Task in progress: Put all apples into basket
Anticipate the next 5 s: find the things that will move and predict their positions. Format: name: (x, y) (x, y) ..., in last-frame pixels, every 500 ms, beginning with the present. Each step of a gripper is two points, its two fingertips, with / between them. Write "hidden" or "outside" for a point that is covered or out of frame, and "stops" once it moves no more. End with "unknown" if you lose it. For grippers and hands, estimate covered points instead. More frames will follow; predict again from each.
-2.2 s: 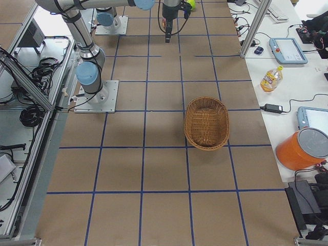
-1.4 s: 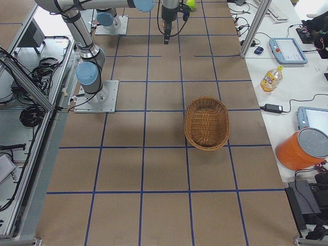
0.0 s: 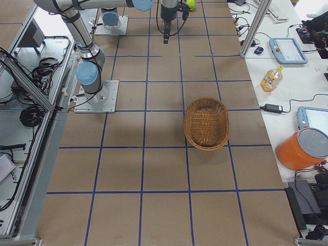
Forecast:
red apple: (167, 23) hidden hidden hidden hidden (180, 38) (183, 45) (185, 53) stops
robot's left gripper: (166, 13)/(167, 19) (166, 17)/(168, 22) (166, 20)/(167, 25) (169, 18)/(170, 22) (175, 22)/(177, 27) (179, 38)/(181, 42) (181, 47)/(184, 52) (184, 43)/(188, 48) (186, 17)/(188, 23) outside/(179, 0) outside
robot's right gripper: (166, 33)/(166, 43) (166, 34)/(165, 44) (166, 35)/(165, 45) (165, 36)/(164, 46) (165, 36)/(164, 46) (165, 36)/(164, 46) (165, 36)/(164, 46) (165, 36)/(164, 47) (177, 39)/(176, 49) (190, 41)/(191, 50) (191, 44)/(192, 52)

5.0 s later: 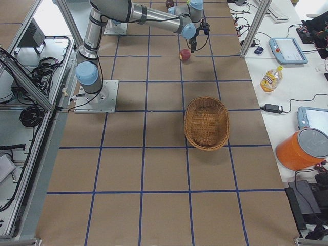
red apple: (186, 55) (185, 55) (185, 55) (185, 55) (189, 62) (195, 74) (199, 88) (202, 103) (204, 116) (205, 120) (203, 112)
dark purple apple: (170, 4) (170, 4) (170, 4) (170, 4) (171, 3) (173, 1) (176, 14) (180, 32) (183, 47) hidden (181, 54)
robot's left gripper: outside outside/(172, 1) outside/(171, 3) (170, 2)/(170, 6) (170, 2)/(169, 7) outside/(171, 4) (180, 8)/(179, 12) (183, 32)/(186, 37) (182, 46)/(185, 51) (183, 45)/(187, 51) (189, 24)/(192, 30)
robot's right gripper: (191, 44)/(192, 53) (185, 45)/(187, 54) (184, 48)/(186, 56) (183, 52)/(185, 59) (186, 47)/(188, 54) (194, 63)/(195, 72) (200, 94)/(202, 104) (202, 104)/(204, 115) (203, 103)/(206, 115) (203, 83)/(206, 95) (202, 64)/(205, 75)

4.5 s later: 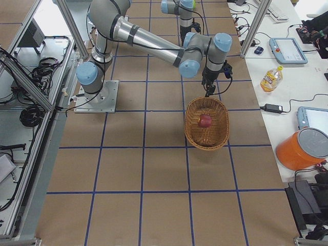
red apple: (205, 121) (203, 112) (201, 111) (199, 113) stops
dark purple apple: hidden (181, 54) (181, 54) (181, 54) (181, 54) (181, 54) (181, 54) (181, 54) (183, 52) (185, 52) (200, 61)
robot's left gripper: (183, 46)/(186, 52) (189, 27)/(192, 33) (188, 1)/(190, 7) outside/(187, 3) outside/(189, 7) outside/(189, 7) (190, 0)/(189, 8) (190, 1)/(190, 9) (190, 2)/(189, 8) outside/(192, 5) (190, 13)/(190, 17)
robot's right gripper: (203, 85)/(207, 97) (202, 66)/(205, 77) (197, 45)/(198, 55) (188, 37)/(190, 46) (185, 42)/(187, 50) (183, 44)/(185, 53) (183, 47)/(186, 56) (182, 50)/(185, 59) (181, 52)/(184, 60) (185, 47)/(188, 56) (200, 57)/(202, 67)

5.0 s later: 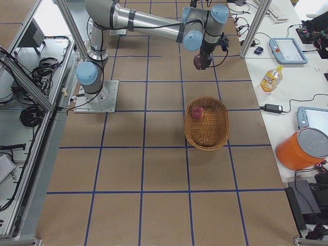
dark purple apple: (200, 61) (206, 98) (209, 121) (206, 132) (201, 137) stops
green apple: hidden (184, 43) (184, 45) (185, 50) (186, 53) hidden hidden hidden (184, 53) stops
robot's left gripper: (189, 14)/(190, 18) (186, 35)/(186, 40) (184, 44)/(184, 49) (183, 47)/(183, 53) (188, 33)/(188, 40) (188, 7)/(188, 14) outside outside stops
robot's right gripper: (201, 57)/(203, 68) (206, 94)/(211, 106) (209, 123)/(216, 135) (208, 129)/(214, 142) (207, 114)/(213, 127) (207, 79)/(212, 90) (202, 47)/(203, 57) (194, 39)/(196, 48) (192, 42)/(194, 51) (188, 47)/(190, 56) (186, 47)/(188, 57)

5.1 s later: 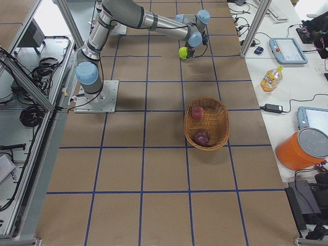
green apple: (184, 53) (184, 54) (188, 64) (196, 82) (204, 99) (211, 115) (216, 128) stops
robot's right gripper: (185, 48)/(187, 57) (184, 50)/(184, 58) (189, 47)/(190, 55) (204, 66)/(204, 75) (207, 97)/(210, 107) (208, 114)/(211, 125) (209, 111)/(213, 124) (203, 81)/(206, 94) (189, 43)/(191, 53) (174, 27)/(175, 38) (167, 30)/(168, 41)

